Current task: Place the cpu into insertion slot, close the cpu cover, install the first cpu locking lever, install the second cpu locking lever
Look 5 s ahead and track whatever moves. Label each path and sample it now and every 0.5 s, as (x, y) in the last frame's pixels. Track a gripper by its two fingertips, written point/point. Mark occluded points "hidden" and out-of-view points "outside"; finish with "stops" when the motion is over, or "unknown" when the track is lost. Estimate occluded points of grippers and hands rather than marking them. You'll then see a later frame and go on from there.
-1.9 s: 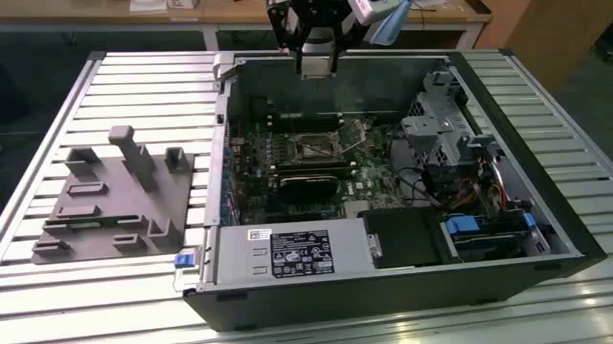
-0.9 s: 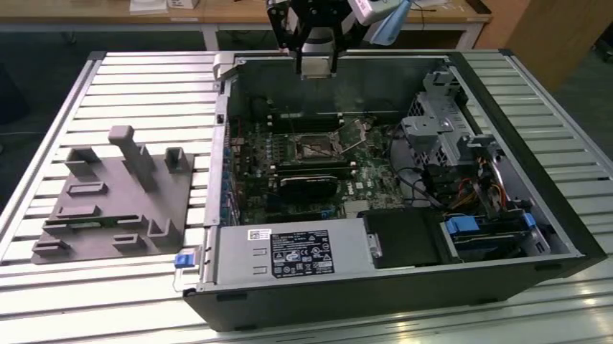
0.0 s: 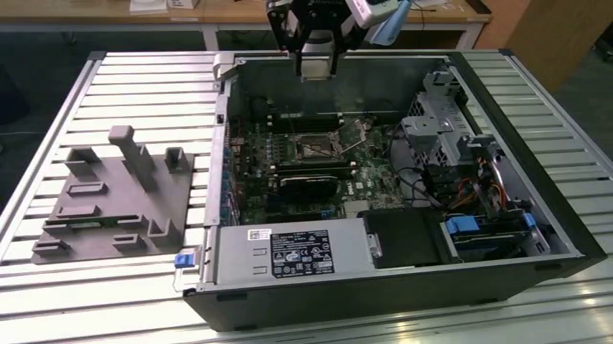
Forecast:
silver square CPU: (316, 70) (315, 72) (315, 74) (315, 76) (315, 78) (315, 79) (315, 80) stops
gripper: (329, 83)/(302, 84) (329, 85)/(302, 86) (329, 87)/(302, 88) (329, 88)/(301, 89) (329, 90)/(302, 91) (329, 91)/(302, 92) (329, 92)/(302, 93) stops

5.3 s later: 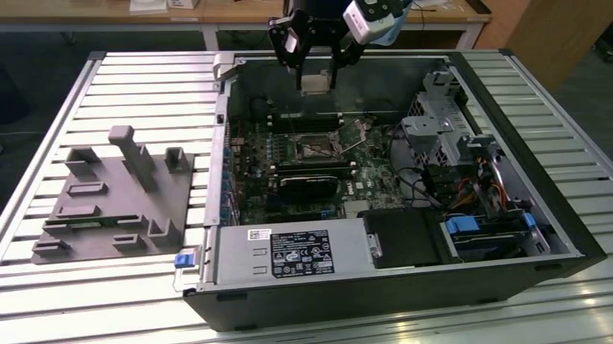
silver square CPU: (315, 85) (315, 87) (315, 90) (314, 94) (314, 96) (315, 97) (316, 99) (317, 102) (318, 106) (319, 109) (320, 113)
gripper: (329, 97)/(302, 98) (329, 98)/(302, 99) (328, 102)/(302, 103) (328, 105)/(301, 106) (327, 106)/(302, 107) (328, 107)/(302, 108) (328, 108)/(303, 109) (330, 110)/(305, 111) (331, 113)/(307, 114) (331, 116)/(307, 118) (331, 120)/(307, 121)

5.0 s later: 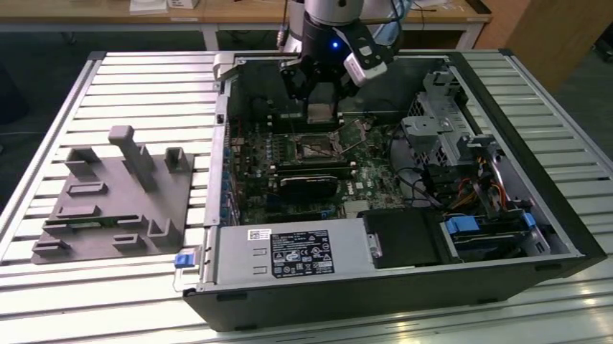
gripper: (331, 120)/(307, 121) (331, 124)/(307, 125) (330, 127)/(307, 128) (330, 130)/(307, 131) stops

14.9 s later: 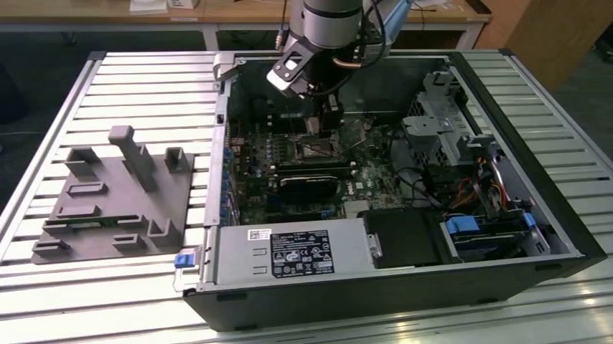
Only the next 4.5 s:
silver square CPU: (317, 125) (318, 126) (318, 128) (319, 131) (319, 133) (319, 135) stops
gripper: (325, 143)/(320, 126) (324, 143)/(321, 126) (325, 145)/(322, 128) (325, 148)/(321, 131) (325, 150)/(321, 133) (325, 152)/(321, 135) stops

